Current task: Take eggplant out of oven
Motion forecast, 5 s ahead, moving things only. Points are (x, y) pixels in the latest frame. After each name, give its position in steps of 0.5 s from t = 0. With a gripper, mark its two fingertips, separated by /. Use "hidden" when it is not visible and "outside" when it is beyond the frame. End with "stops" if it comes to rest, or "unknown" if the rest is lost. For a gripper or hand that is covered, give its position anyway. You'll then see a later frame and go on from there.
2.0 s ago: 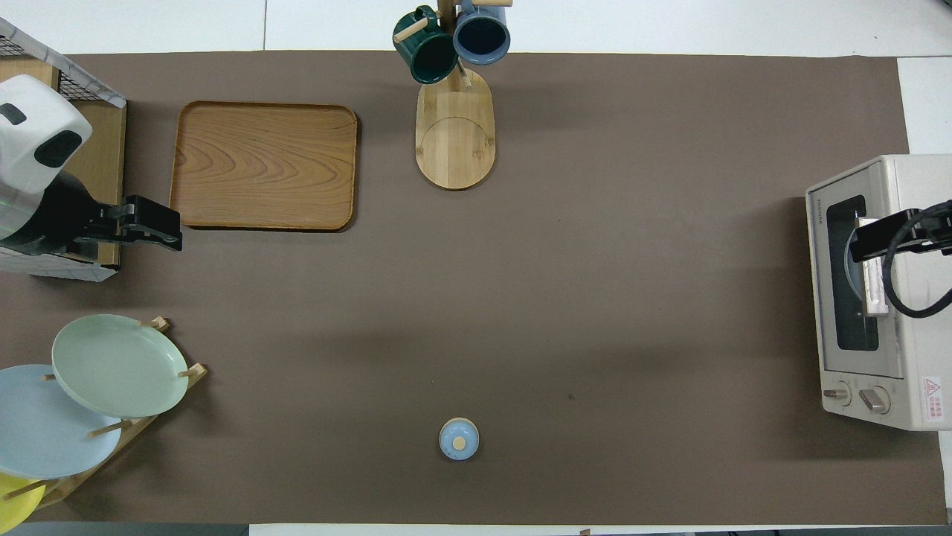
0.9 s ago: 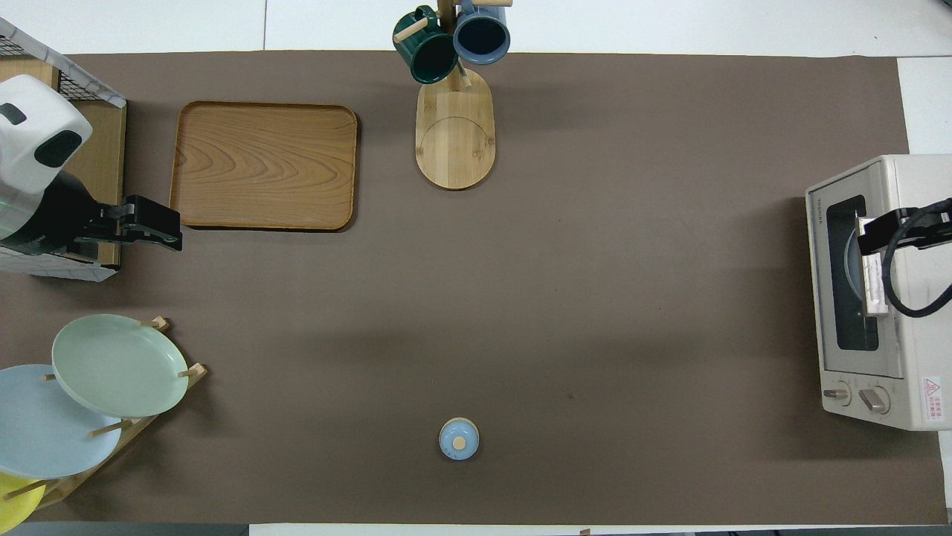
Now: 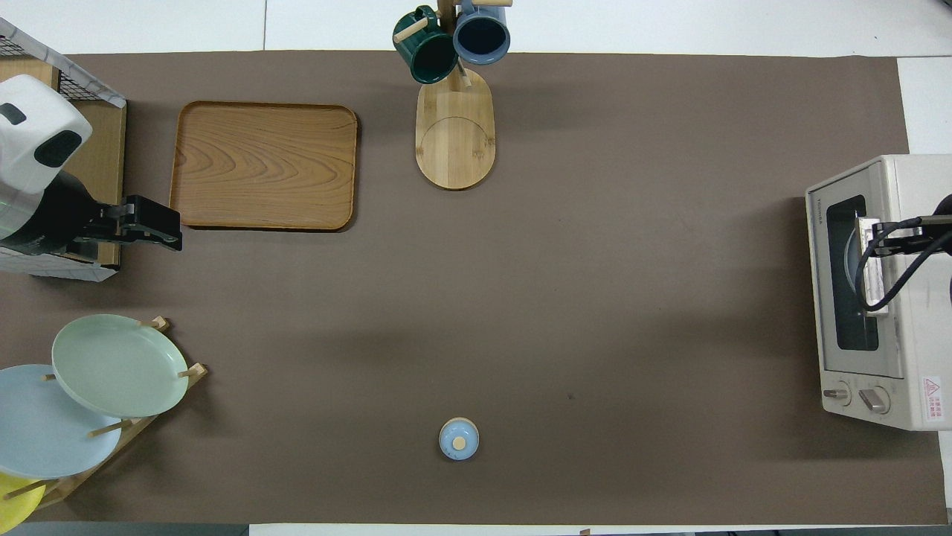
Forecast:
toaster oven door: (855, 271) (855, 271) (855, 271) (853, 271) (837, 271) (798, 275) (781, 277) (774, 279) stops
robot's left gripper: (173, 239)/(93, 249) (173, 239)/(93, 248) (173, 239)/(93, 248) (173, 239)/(93, 248) (172, 238)/(93, 247) (171, 232)/(91, 241) (170, 227)/(91, 237) (170, 220)/(90, 230) (170, 219)/(90, 228) (165, 211)/(87, 222) (191, 195)/(120, 206)
robot's right gripper: (876, 249)/(875, 249) (879, 267)/(878, 267) (876, 276)/(876, 276) (875, 276)/(874, 276) (829, 276)/(829, 276) (756, 270)/(755, 270) (726, 269)/(725, 269) (716, 271)/(716, 271) (712, 272)/(711, 272) (701, 266)/(700, 266) (765, 253)/(723, 255)

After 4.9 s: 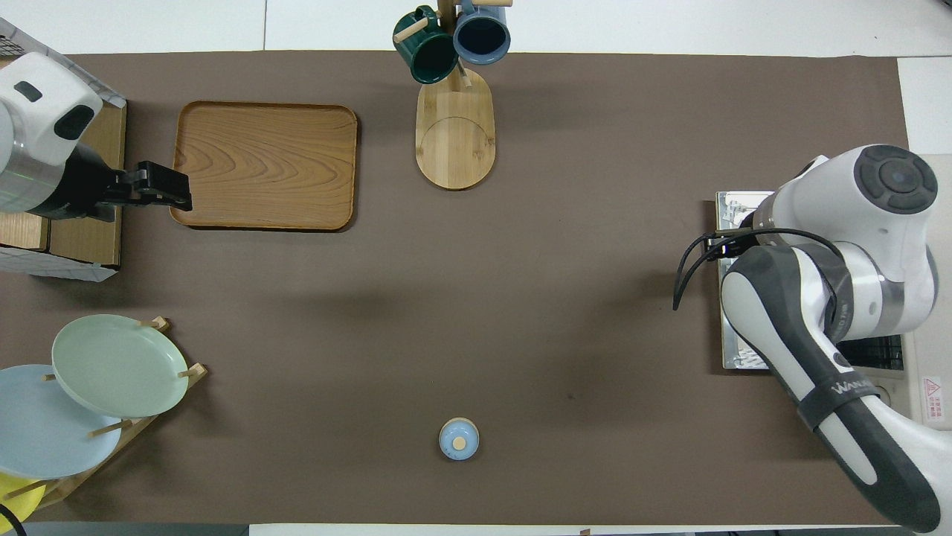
light blue plate: hidden hidden hidden (819, 247) (756, 248) (655, 273) (545, 300) (476, 301) (467, 298) stops
dark purple eggplant: hidden hidden hidden (827, 234) (771, 229) (683, 262) (574, 283) (505, 283) (482, 292) (488, 281) (488, 281)
robot's left gripper: (182, 200)/(109, 210) (211, 185)/(145, 195) (213, 185)/(148, 194) (213, 185)/(148, 194) (214, 184)/(148, 194) (204, 181)/(138, 191) (198, 178)/(132, 189) (193, 170)/(127, 181) (209, 169)/(143, 180) (246, 171)/(181, 186) (334, 180)/(275, 213)
robot's right gripper: (739, 254)/(710, 255) (817, 250)/(773, 255) (793, 254)/(758, 259) (776, 264)/(772, 265) (699, 263)/(698, 264) (603, 293)/(602, 294) (471, 319)/(469, 319) (417, 320)/(415, 320) (426, 310)/(405, 317) (535, 263)/(521, 267) (654, 268)/(653, 268)

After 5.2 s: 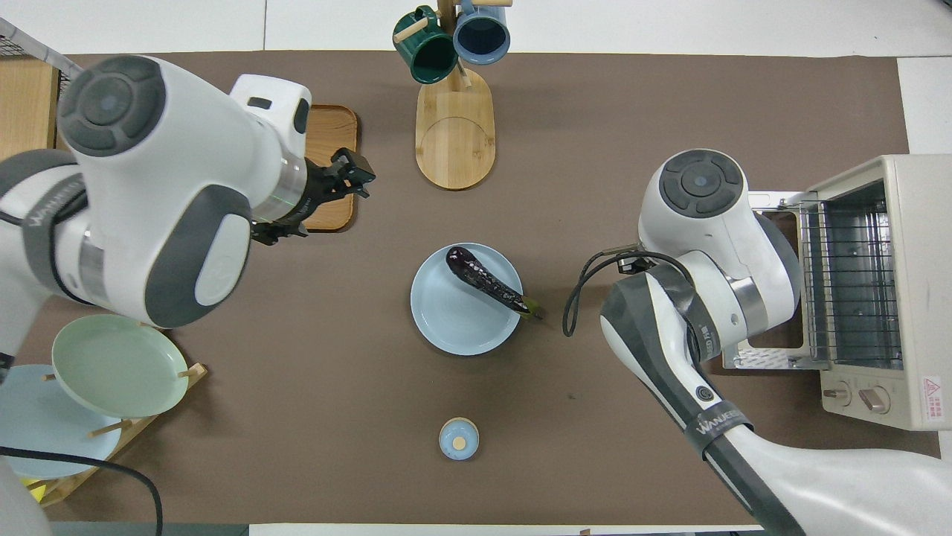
toaster oven door: (771, 280) (771, 280) (771, 280) (771, 280) (771, 280) (775, 278) hidden (837, 271) stops
dark purple eggplant: (488, 281) (486, 284) (486, 284) (486, 284) (485, 283) (471, 271) (360, 211) (280, 185) (268, 165) stops
robot's left gripper: (380, 197)/(326, 236) (453, 236)/(414, 283) (488, 257)/(464, 304) (492, 262)/(472, 305) (482, 270)/(473, 290) (461, 247)/(449, 267) (365, 190)/(346, 204) (281, 161)/(259, 169) (276, 149)/(255, 154) (278, 145)/(246, 150) (252, 137)/(192, 147)
robot's right gripper: (662, 274)/(661, 274) (683, 284)/(682, 284) (699, 280)/(699, 280) (709, 279)/(709, 279) (712, 279)/(712, 279) (726, 276)/(726, 276) (811, 254)/(810, 255) (866, 256)/(865, 256) (843, 247)/(843, 247) (789, 258)/(789, 258) (816, 271)/(815, 271)

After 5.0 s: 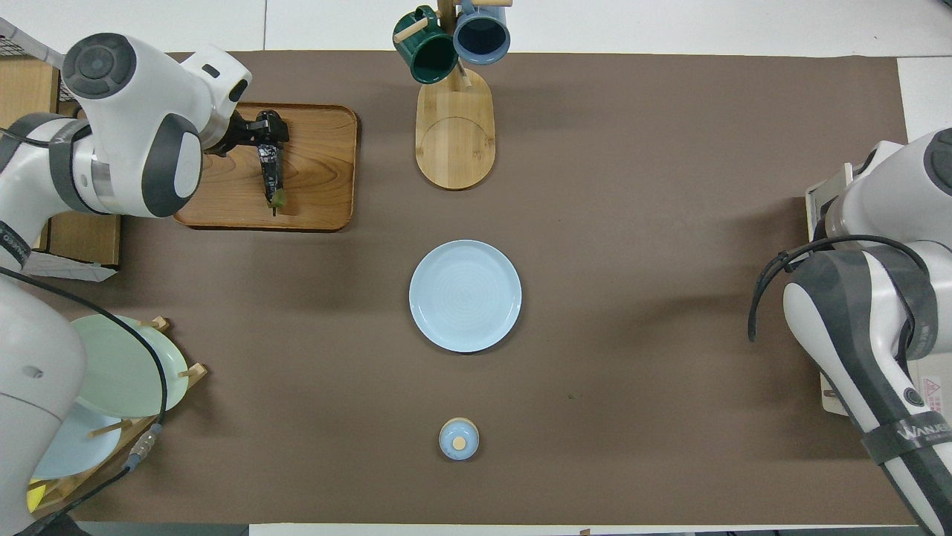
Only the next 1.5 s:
robot's left gripper: (252, 137)/(192, 147) (177, 185)/(98, 199) (168, 269)/(85, 283) (161, 258)/(81, 276)
robot's right gripper: (816, 271)/(815, 271) (854, 267)/(853, 267) (878, 251)/(871, 252) (914, 234)/(845, 251)

